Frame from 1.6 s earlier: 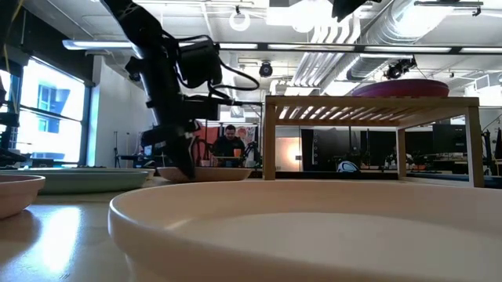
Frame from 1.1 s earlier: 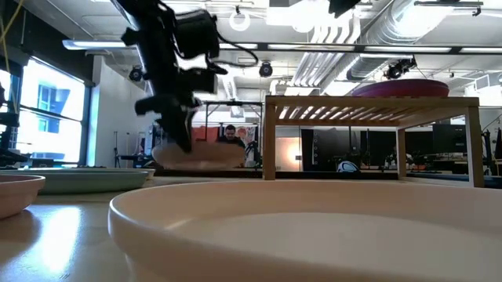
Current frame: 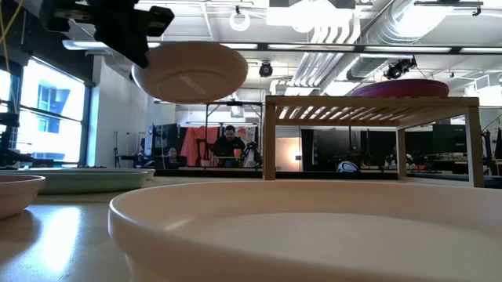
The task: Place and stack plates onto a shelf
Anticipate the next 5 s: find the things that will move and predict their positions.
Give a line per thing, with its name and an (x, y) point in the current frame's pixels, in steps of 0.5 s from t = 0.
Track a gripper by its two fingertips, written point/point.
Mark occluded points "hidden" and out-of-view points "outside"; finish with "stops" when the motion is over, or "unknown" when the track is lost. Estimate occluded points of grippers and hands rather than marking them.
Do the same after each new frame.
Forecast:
pink plate: (190, 72) (191, 51) (194, 33) (199, 23) (204, 17) (209, 11) (242, 24) (275, 36) (310, 41) (343, 35) (376, 43)
robot's left gripper: (149, 65)/(149, 65) (128, 50)/(128, 50) (130, 29)/(130, 29) (135, 20)/(135, 20) (138, 5)/(138, 5) outside (160, 5)/(152, 4) (175, 19)/(164, 17) (183, 28)/(177, 25) (190, 40)/(185, 37) (193, 50)/(191, 48)
robot's right gripper: outside outside outside outside outside outside outside outside (309, 4)/(309, 4) (332, 0)/(332, 0) (366, 32)/(366, 32)

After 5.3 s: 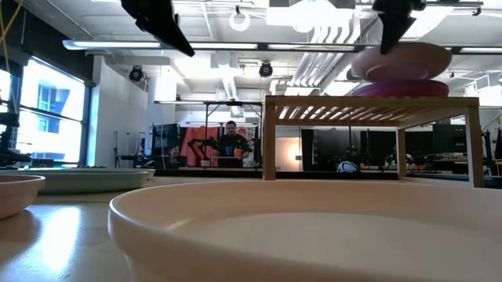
pink plate: (402, 63) (402, 74) (402, 78) (402, 80) stops
robot's left gripper: (194, 54)/(193, 52) (197, 56)/(197, 55) (197, 59)/(198, 58) (197, 59)/(199, 58) (197, 60)/(198, 58) (190, 66)/(190, 64) (190, 65)/(190, 62) (180, 70)/(180, 64) (176, 69)/(179, 62) (174, 66)/(178, 57) (175, 71)/(179, 62)
robot's right gripper: (383, 54)/(383, 54) (381, 73)/(381, 73) (382, 79)/(382, 79) (378, 79)/(380, 78) (364, 54)/(367, 55) (367, 19)/(369, 27) (405, 20)/(405, 33) (476, 54)/(468, 70) outside outside outside

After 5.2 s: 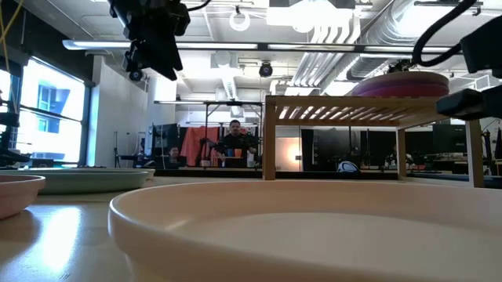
green plate: hidden hidden hidden (500, 110) (439, 74) (389, 65) (360, 63) (375, 62) (392, 64) (396, 71) (400, 71)
robot's left gripper: (176, 78)/(180, 70) (178, 90)/(182, 83) (177, 88)/(180, 81) (177, 88)/(179, 81) (177, 88)/(177, 82) (179, 91)/(179, 85) (182, 97)/(183, 93) (181, 102)/(183, 98) stops
robot's right gripper: outside outside outside outside (419, 47)/(419, 47) (387, 47)/(387, 47) (387, 54)/(387, 54) (409, 48)/(409, 48) (436, 44)/(436, 44) (439, 59)/(439, 59) (437, 60)/(442, 60)

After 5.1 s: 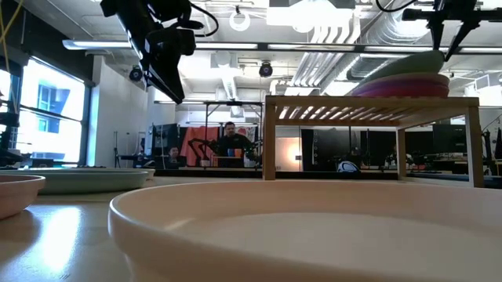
grey-green rimmed plate: (69, 182) (69, 182) (69, 182) (69, 182) (69, 182) (69, 182) (69, 182) (69, 182) (69, 181) (83, 152) (150, 106)
robot's left gripper: (181, 102)/(183, 98) (181, 102)/(183, 98) (179, 103)/(181, 99) (149, 109)/(151, 104) (133, 101)/(139, 95) (131, 109)/(140, 104) (130, 158)/(143, 156) (122, 184)/(135, 185) (121, 187)/(122, 187) (132, 136)/(132, 136) (141, 80)/(141, 80)
robot's right gripper: (436, 60)/(443, 60) (437, 60)/(447, 60) (425, 50)/(433, 52) outside/(358, 5) outside outside outside outside outside outside outside

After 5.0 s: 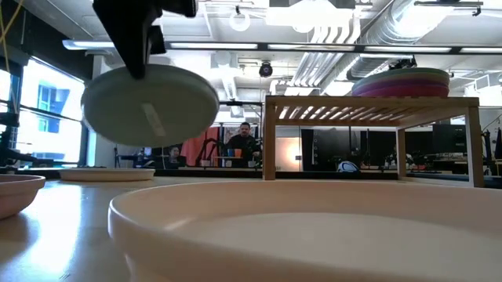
grey-green rimmed plate: (150, 106) (197, 76) (217, 70) (224, 66) (229, 65) (234, 62) (239, 57) (242, 57) (247, 59) (258, 57) (267, 63)
robot's left gripper: (141, 80)/(141, 80) (162, 76)/(161, 76) (170, 74)/(170, 74) (176, 72)/(176, 72) (190, 67)/(189, 68) (191, 66)/(191, 66) (199, 63)/(198, 63) (200, 66)/(199, 66) (203, 68)/(196, 72) (211, 61)/(207, 64) (228, 54)/(226, 58)
robot's right gripper: outside outside (276, 18)/(281, 25) (268, 47)/(275, 53) (273, 57)/(279, 62) (278, 53)/(284, 58) (280, 55)/(285, 59) (283, 57)/(283, 58) (289, 63)/(289, 63) (298, 57)/(298, 57) (303, 62)/(303, 62)

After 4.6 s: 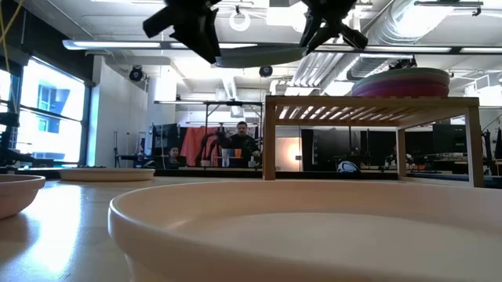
grey-green rimmed plate: (260, 56) (269, 64) (278, 70) (289, 78) (300, 87) (307, 92) stops
robot's left gripper: (216, 59)/(212, 63) (231, 52)/(229, 56) (232, 52)/(231, 56) (229, 58)/(229, 61) (226, 64)/(226, 67) (224, 67)/(225, 70) (224, 67)/(225, 70) (224, 67)/(225, 70) (178, 104)/(180, 106) (137, 144)/(140, 145) (126, 166)/(130, 168)
robot's right gripper: (299, 57)/(299, 57) (306, 65)/(306, 65) (313, 71)/(313, 71) (325, 76)/(325, 76) (330, 89)/(330, 89) (333, 99)/(333, 99) (333, 99)/(333, 99) (327, 96)/(332, 99) (311, 58)/(314, 62) (299, 27)/(301, 32) (299, 29)/(302, 34)

